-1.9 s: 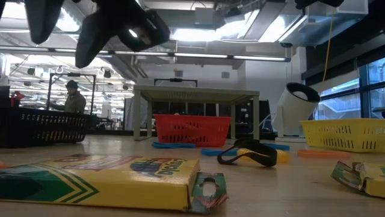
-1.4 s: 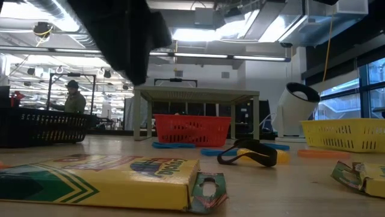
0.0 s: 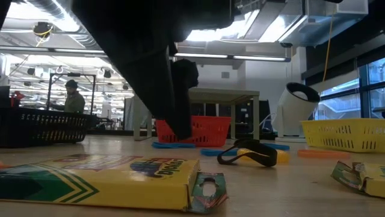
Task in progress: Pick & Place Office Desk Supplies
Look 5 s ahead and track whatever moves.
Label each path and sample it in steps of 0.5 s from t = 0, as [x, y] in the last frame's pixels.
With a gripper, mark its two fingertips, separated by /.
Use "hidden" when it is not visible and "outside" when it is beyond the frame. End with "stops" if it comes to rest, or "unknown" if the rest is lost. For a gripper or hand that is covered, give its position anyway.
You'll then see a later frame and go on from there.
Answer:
yellow Crayola crayon box: [102, 183] [103, 183] [110, 187] [114, 193] [84, 176] [106, 154] [127, 133] [141, 111] [154, 91] [172, 99] [192, 126]
robot's left gripper: [182, 134]/[163, 112] [173, 176]/[146, 174] outside outside [153, 171]/[153, 171] [173, 112]/[173, 112] [169, 104]/[169, 104] [172, 81]/[172, 81] [175, 69]/[175, 69] [180, 59]/[180, 59] [179, 60]/[179, 60]
robot's right gripper: outside outside outside outside outside outside outside/[306, 1] [299, 7]/[305, 24] [282, 14]/[294, 47] [232, 29]/[244, 63] [213, 50]/[230, 80]

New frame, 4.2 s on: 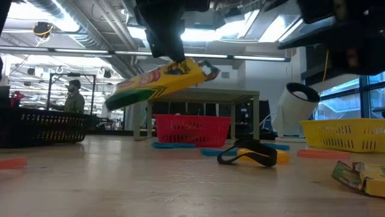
yellow Crayola crayon box: [160, 83] [180, 110] [200, 137] [208, 148] [208, 148] [208, 148] [205, 147] [200, 143] [201, 129] [226, 80] [266, 12]
black elastic band: [248, 154] [248, 154] [248, 154] [248, 154] [248, 154] [248, 154] [248, 154] [248, 154] [250, 154] [260, 153] [260, 153]
robot's left gripper: [179, 60]/[179, 60] [180, 59]/[180, 59] [179, 61]/[179, 61] [168, 76]/[168, 76] [169, 79]/[169, 79] [181, 73]/[181, 73] [181, 71]/[181, 71] [175, 75]/[175, 74] [162, 79]/[162, 78] [190, 61]/[190, 57] [234, 1]/outside
robot's right gripper: [266, 14]/[278, 49] [211, 25]/[224, 60] [219, 60]/[237, 89] [234, 95]/[254, 115] [242, 117]/[261, 133] [236, 131]/[255, 147] [230, 132]/[244, 143] [236, 137]/[236, 137] [234, 107]/[234, 107] [243, 37]/[243, 37] outside

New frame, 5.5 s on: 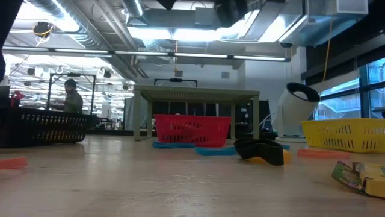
yellow Crayola crayon box: hidden hidden hidden hidden hidden hidden hidden [120, 2] [77, 50] [48, 87] [37, 95]
robot's left gripper: outside outside outside outside outside outside outside [147, 3]/[148, 2] [84, 71]/[86, 70] [53, 104]/[55, 103] [45, 112]/[48, 111]

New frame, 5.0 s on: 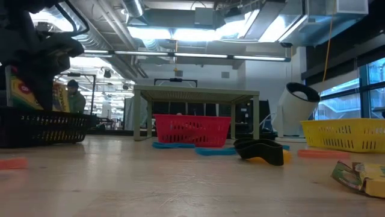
yellow Crayola crayon box: [37, 95] [32, 101] [31, 104] [30, 108] [29, 111] hidden hidden hidden hidden hidden hidden
robot's left gripper: [45, 112]/[48, 111] [39, 115]/[46, 112] [36, 116]/[51, 109] [37, 117]/[54, 109] [37, 119]/[56, 114] [37, 118]/[55, 113] [32, 112]/[51, 106] [55, 97]/[72, 89] [152, 52]/[156, 34] [191, 5]/outside [154, 21]/[155, 12]
robot's right gripper: outside outside outside outside outside outside outside outside outside [278, 20]/[284, 35] [261, 91]/[270, 97]

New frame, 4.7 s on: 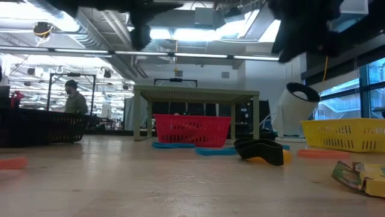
black elastic band: [247, 143] [247, 143] [247, 143] [246, 143] [241, 130] [221, 77] [207, 101] [202, 103] hidden hidden hidden
robot's left gripper: [182, 1]/outside [148, 18]/[148, 9] [139, 26]/[139, 18] [135, 24]/[135, 14] [123, 17]/[122, 6] outside outside [75, 11]/outside [76, 10]/outside outside [1, 78]/outside
robot's right gripper: [274, 54]/[280, 63] [248, 106]/[262, 114] [248, 140]/[265, 144] [241, 147]/[248, 149] [243, 141]/[243, 141] [218, 83]/[218, 83] [208, 108]/[208, 108] [206, 109]/[207, 109] [193, 104]/[202, 108] [179, 73]/[190, 82] outside/[191, 12]

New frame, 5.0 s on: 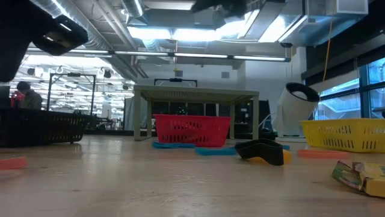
orange elastic band: [6, 164] [6, 164] [9, 155] [12, 146] [40, 117] [86, 83] [142, 83] [178, 90] [183, 101] [183, 101] hidden
robot's left gripper: [1, 78]/outside outside outside outside outside [103, 76]/[103, 76] [163, 67]/[163, 67] [183, 100]/[183, 100] [187, 104]/[187, 104] [187, 104]/[188, 104] [187, 105]/[193, 100]
robot's right gripper: outside/[191, 12] outside outside outside outside outside outside outside outside outside outside

